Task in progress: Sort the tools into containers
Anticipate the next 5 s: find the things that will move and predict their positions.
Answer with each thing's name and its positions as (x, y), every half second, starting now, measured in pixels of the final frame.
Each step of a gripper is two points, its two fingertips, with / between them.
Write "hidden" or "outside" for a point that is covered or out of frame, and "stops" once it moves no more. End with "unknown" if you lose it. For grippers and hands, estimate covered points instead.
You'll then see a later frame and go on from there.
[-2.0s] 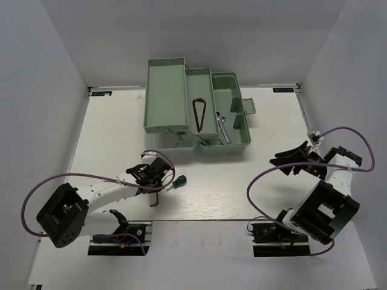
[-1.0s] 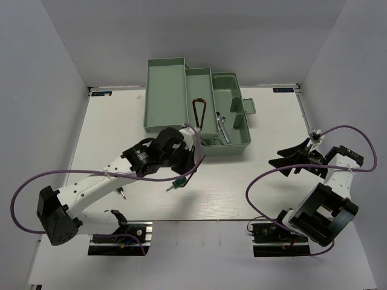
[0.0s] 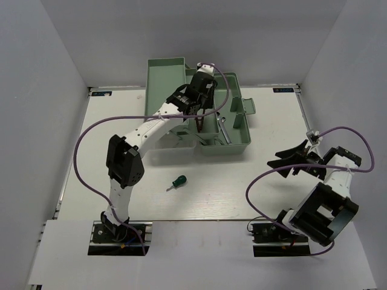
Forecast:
stubby green screwdriver: (177, 182) (177, 182) (177, 182) (177, 182) (183, 179) hidden hidden (157, 106) (152, 105) stops
stubby green screwdriver: hidden (119, 187) (119, 187) (119, 187) (119, 187) (119, 187) (119, 187) (119, 187) (119, 187) (120, 186) (123, 169)
robot's left gripper: (203, 99)/(211, 100) (202, 109)/(217, 114) (172, 170)/(185, 178) (178, 176)/(188, 184) (188, 173)/(194, 178) (173, 100)/(183, 102) (158, 95)/(173, 95) (118, 145)/(136, 135) (118, 181)/(132, 168) (114, 189)/(125, 177) (119, 181)/(124, 175)
robot's right gripper: (268, 162)/(275, 154) (271, 172)/(273, 172) (268, 162)/(275, 162) (262, 165)/(270, 164) (263, 162)/(266, 161) (261, 163)/(261, 163) (258, 164)/(263, 162) (253, 155)/(254, 154) (246, 158)/(246, 158) (247, 158)/(247, 158) (245, 162)/(252, 156)

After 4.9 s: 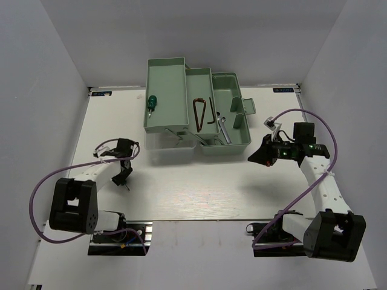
thin brown hex key: (212, 111) (212, 111) (212, 111) (212, 111) (212, 111) (212, 111) (212, 111) (212, 110) (214, 109) (221, 106) (229, 104)
stubby green screwdriver: (151, 105) (151, 105) (151, 105) (151, 105) (151, 105) (151, 105) (154, 106) (152, 104) (157, 101) (174, 95) (196, 101)
stubby green screwdriver: (123, 182) (122, 130) (156, 88) (162, 97) (167, 102) (166, 102) (168, 103) (167, 100) (172, 98) (185, 93) (207, 101)
green toolbox with clear lid: (197, 111) (197, 111) (197, 111) (197, 111) (197, 111) (197, 111) (197, 110) (197, 109) (198, 108) (202, 107) (208, 110)
robot's left gripper: (117, 182)/(122, 176) (123, 139)/(130, 135) (161, 86)/(166, 87) (160, 85)/(174, 86) (114, 111)/(123, 110) (110, 166)/(124, 156) (129, 183)/(140, 172) (148, 179)/(156, 168) (152, 169)/(152, 169) (163, 151)/(165, 148) (164, 145)/(166, 141)
robot's right gripper: (248, 158)/(248, 158) (248, 163)/(248, 163) (244, 168)/(251, 162) (226, 159)/(230, 147) (192, 160)/(187, 148) (163, 162)/(159, 150) (164, 153)/(164, 153) (165, 153)/(165, 153) (164, 150)/(164, 150) (168, 154)/(168, 136) (189, 164)/(187, 153)

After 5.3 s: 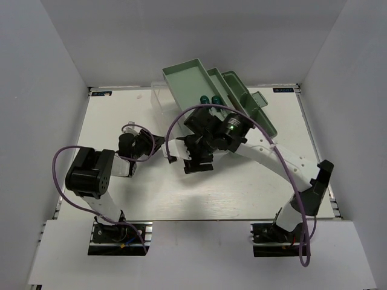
stubby green screwdriver: (206, 105) hidden (198, 110) (205, 108) (203, 107) (211, 114) (209, 114) (210, 114) (211, 115) (212, 116) (216, 116)
stubby green screwdriver: (218, 105) hidden (224, 102) (231, 100) (231, 105) (237, 114) (237, 114) (238, 114) (239, 114) (240, 114) (243, 114)
green toolbox with clear lid: (210, 111) (212, 112) (214, 110) (215, 108) (218, 103) (224, 109) (225, 109) (226, 110) (228, 110) (229, 110) (232, 110)
robot's left gripper: (164, 142)/(166, 138) (165, 138)/(167, 134) (166, 130)/(168, 126) (168, 115)/(171, 111) (182, 92)/(184, 89) (196, 86)/(198, 84) (173, 82)/(174, 82) (198, 143)/(199, 143) (198, 144)/(198, 144) (203, 147)/(203, 146) (206, 147)/(207, 147)
robot's right gripper: (195, 170)/(190, 154) (180, 114)/(180, 114) (287, 90)/(287, 90) (266, 127)/(266, 127) (252, 133)/(252, 133) (248, 135)/(248, 135) (261, 133)/(262, 133) (261, 130)/(262, 130) (264, 131)/(267, 130) (267, 134)/(270, 134) (267, 139)/(271, 139)

